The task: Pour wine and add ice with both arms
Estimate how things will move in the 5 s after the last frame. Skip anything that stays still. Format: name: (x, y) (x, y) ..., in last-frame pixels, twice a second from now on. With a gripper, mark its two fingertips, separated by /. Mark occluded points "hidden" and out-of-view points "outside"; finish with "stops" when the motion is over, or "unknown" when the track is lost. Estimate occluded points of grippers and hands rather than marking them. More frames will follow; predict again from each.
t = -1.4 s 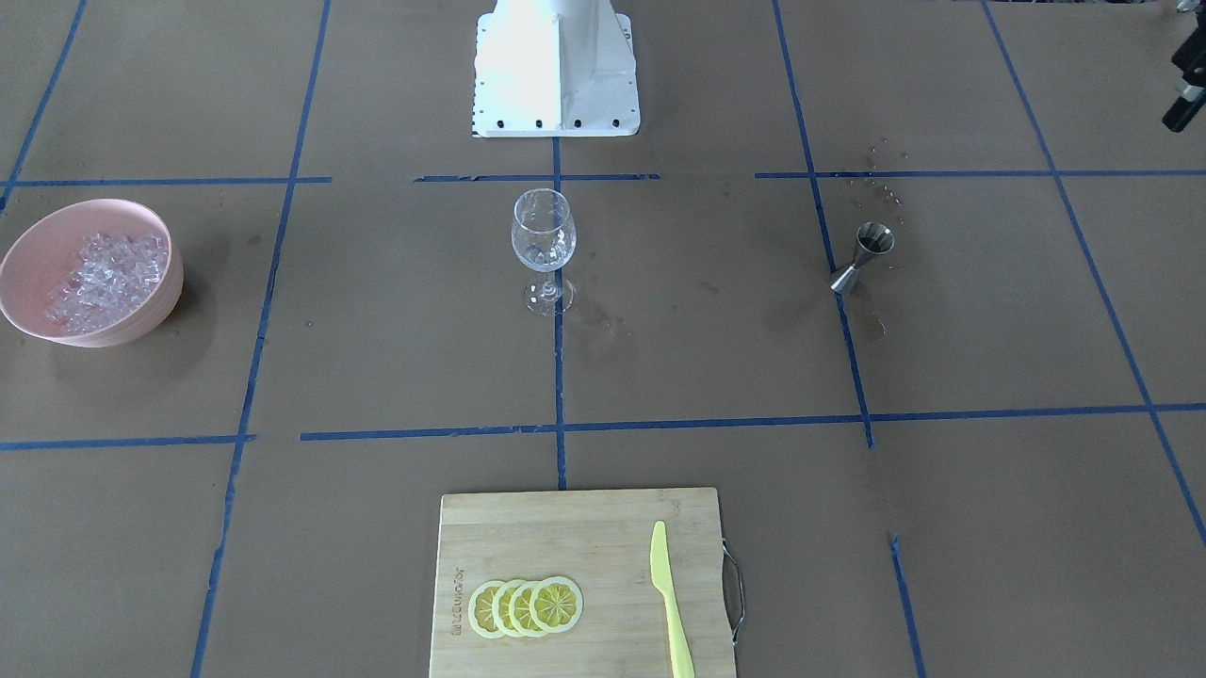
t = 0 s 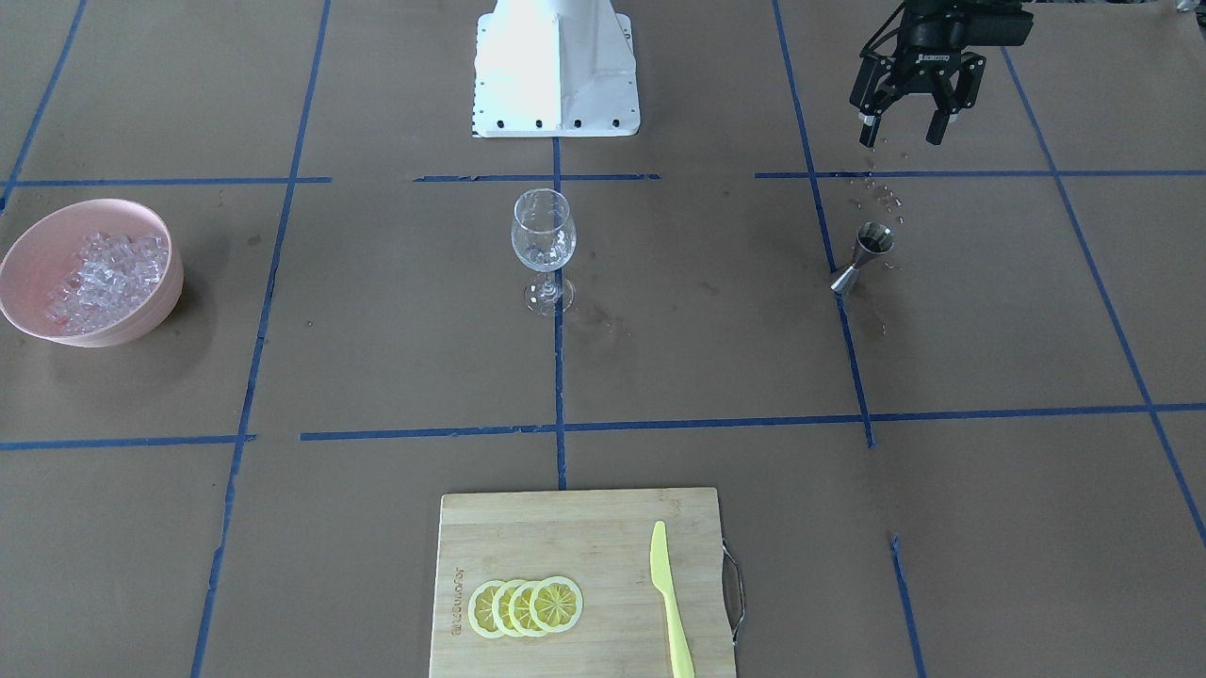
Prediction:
steel jigger: (865, 254) (865, 254) (865, 254) (865, 254) (865, 254) (865, 254) (865, 254) (865, 254) (858, 248) (844, 234) (829, 221)
robot's left gripper: (932, 144)/(870, 146) (901, 180)/(843, 186) (884, 216)/(825, 222) (873, 239)/(815, 245) (884, 253)/(828, 260) (879, 265)/(837, 271) (878, 273)/(850, 278) (874, 277)/(850, 280) (866, 274)/(853, 276) (856, 257)/(841, 259) (836, 252)/(819, 253)

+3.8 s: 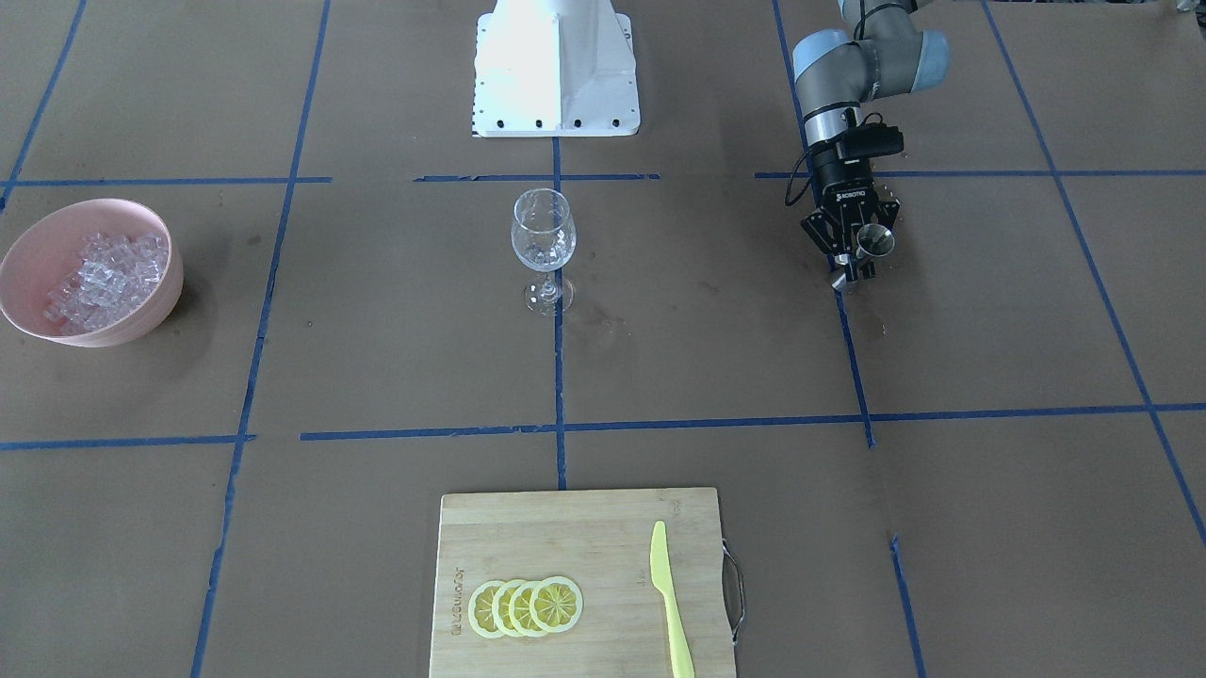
steel jigger: (865, 254) (851, 241) (836, 227) (813, 219) (780, 216) (733, 204) (675, 183) (620, 164) (613, 171) (606, 178) (604, 184)
robot's left gripper: (869, 278)/(855, 281) (862, 264)/(848, 265) (845, 254)/(829, 255) (842, 258)/(824, 259) (806, 260)/(787, 262) (731, 237)/(712, 236) (652, 200)/(634, 198) (635, 198)/(618, 198) (618, 199)/(604, 201) stops
robot's right gripper: outside outside outside (21, 288)/outside (86, 280)/(17, 279) (107, 270)/(38, 269) (112, 255)/(42, 255) stops

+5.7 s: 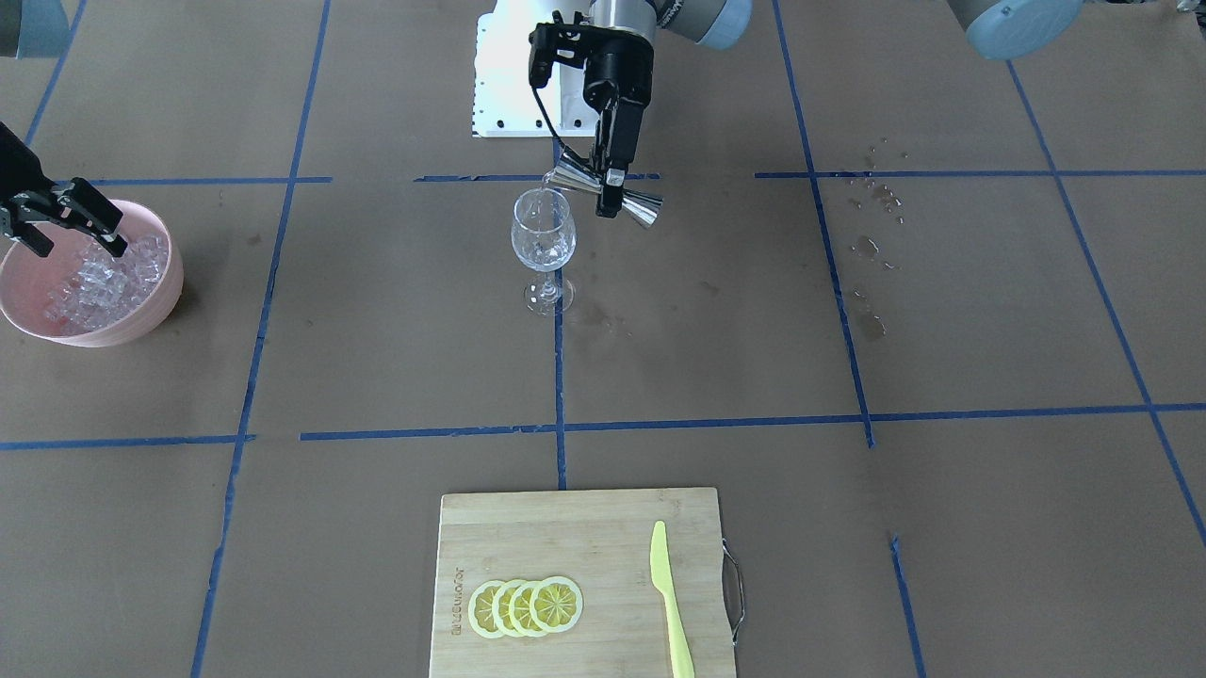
steel jigger: (603, 192) (608, 186) (613, 181) (615, 180) (635, 182) (685, 189) (735, 197) (785, 204) (809, 206) (825, 207) (840, 207)
robot's left gripper: (612, 211)/(608, 217) (617, 207)/(615, 214) (621, 200)/(621, 208) (621, 197)/(621, 206) (631, 195)/(629, 205) (681, 203)/(675, 213) (744, 214)/(735, 224) (794, 222)/(783, 231) (841, 225)/(829, 234) (850, 225)/(838, 234) (855, 224)/(843, 233)
robot's right gripper: (122, 252)/(53, 252) (124, 252)/(55, 252) (128, 252)/(60, 252) (134, 251)/(67, 252) (137, 253)/(69, 254) (135, 261)/(66, 260) (129, 267)/(60, 264) (133, 267)/(68, 263) (128, 270)/(82, 267) stops

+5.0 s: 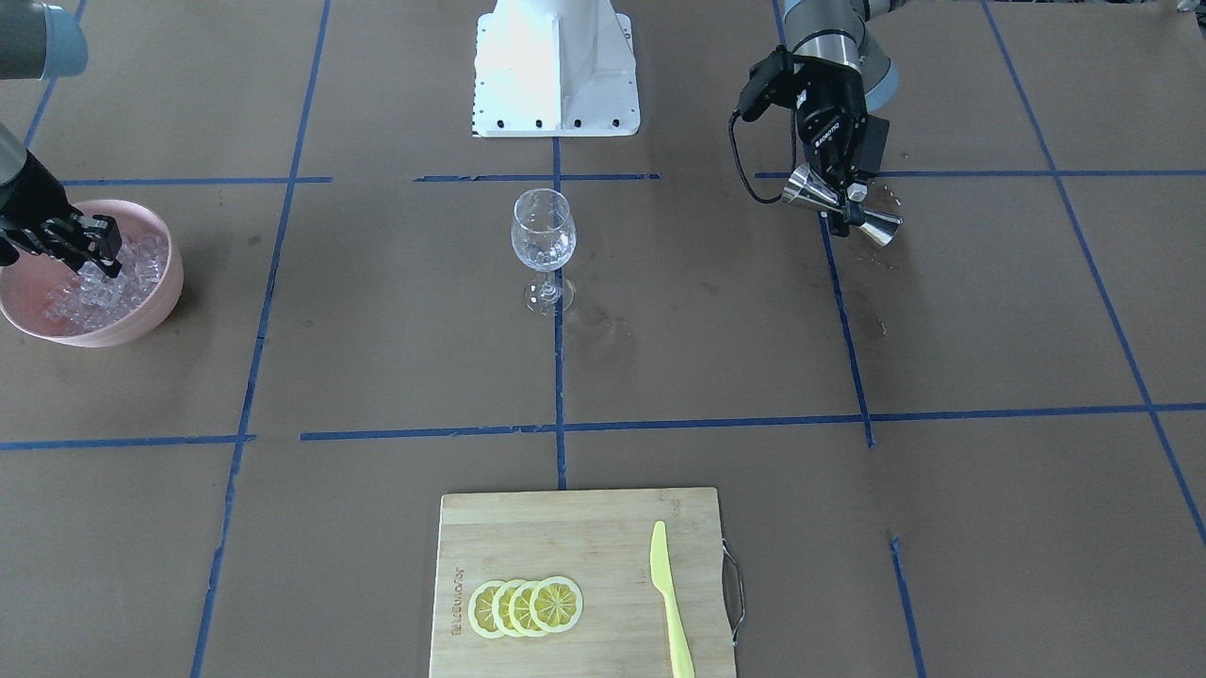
steel jigger: (840, 207) (858, 209) (865, 217) (866, 229) (867, 241) (867, 251) (869, 259) (871, 266) (874, 273) (879, 277) (887, 278)
clear ice cube: (92, 275) (84, 275) (80, 270) (78, 261) (76, 253) (90, 240) (117, 224) (136, 216) (153, 208) (165, 203) (169, 202)
robot's left gripper: (855, 224)/(843, 233) (866, 225)/(854, 234) (892, 230)/(878, 238) (882, 255)/(866, 259) (874, 268)/(856, 269) (879, 280)/(863, 280) (870, 286)/(855, 285) (872, 294)/(858, 292) (876, 299)/(862, 297) (880, 304)/(865, 303) (906, 304)/(872, 302)
robot's right gripper: (120, 272)/(85, 270) (107, 273)/(87, 272) (89, 276)/(69, 274) (83, 269)/(62, 268) (89, 256)/(68, 257) (122, 231)/(102, 234) (144, 222)/(125, 226) (163, 215)/(144, 220) (188, 204)/(169, 211) stops

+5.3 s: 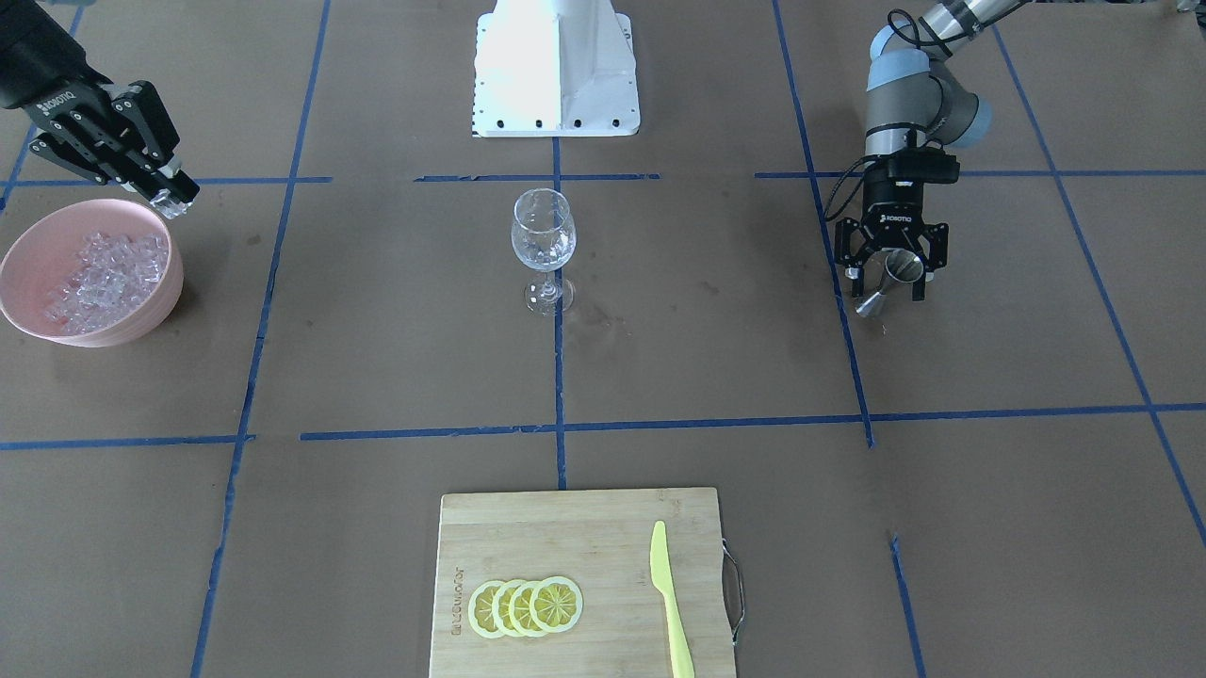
clear ice cube: (171, 202) (228, 183) (285, 164) (375, 152) (468, 146) (513, 172) (534, 193) (539, 202) (540, 211) (541, 230) (543, 245)
robot's left gripper: (914, 301)/(863, 299) (917, 289)/(853, 283) (917, 282)/(854, 275) (925, 265)/(863, 255) (921, 229)/(859, 216) (915, 196)/(856, 180) (899, 162)/(841, 145) (888, 129)/(828, 111) (888, 110)/(826, 90) (861, 80)/(792, 60) (826, 56)/(746, 41)
robot's right gripper: (196, 199)/(178, 206) (205, 197)/(186, 204) (289, 162)/(271, 172) (412, 137)/(393, 148) (490, 136)/(471, 146) (533, 162)/(513, 170) (554, 198)/(534, 205) (555, 202)/(535, 208) (565, 194)/(529, 206) (577, 168)/(508, 190) (548, 177)/(476, 196)

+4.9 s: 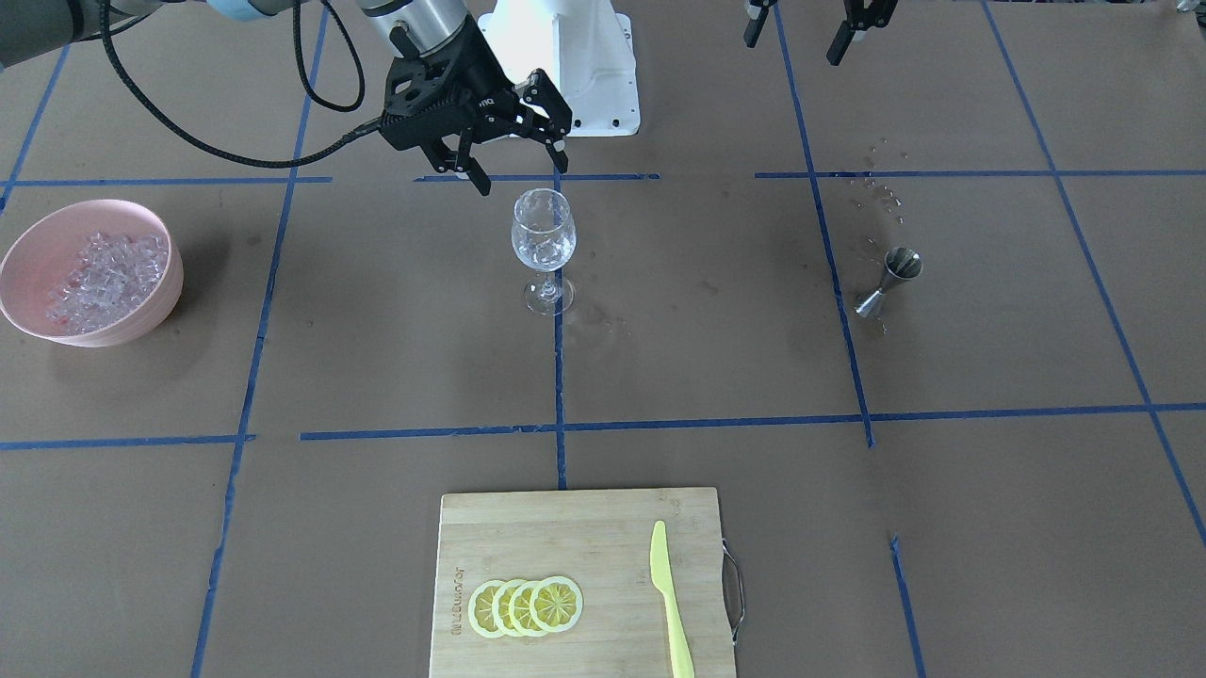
robot's left gripper: (830, 63)/(753, 46) (854, 67)/(765, 52) (967, 198)/(863, 187) outside/(1098, 290) outside outside stops
robot's right gripper: (563, 170)/(492, 191) (462, 213)/(384, 227) (285, 282)/(196, 290) (91, 322)/outside outside outside outside outside outside stops

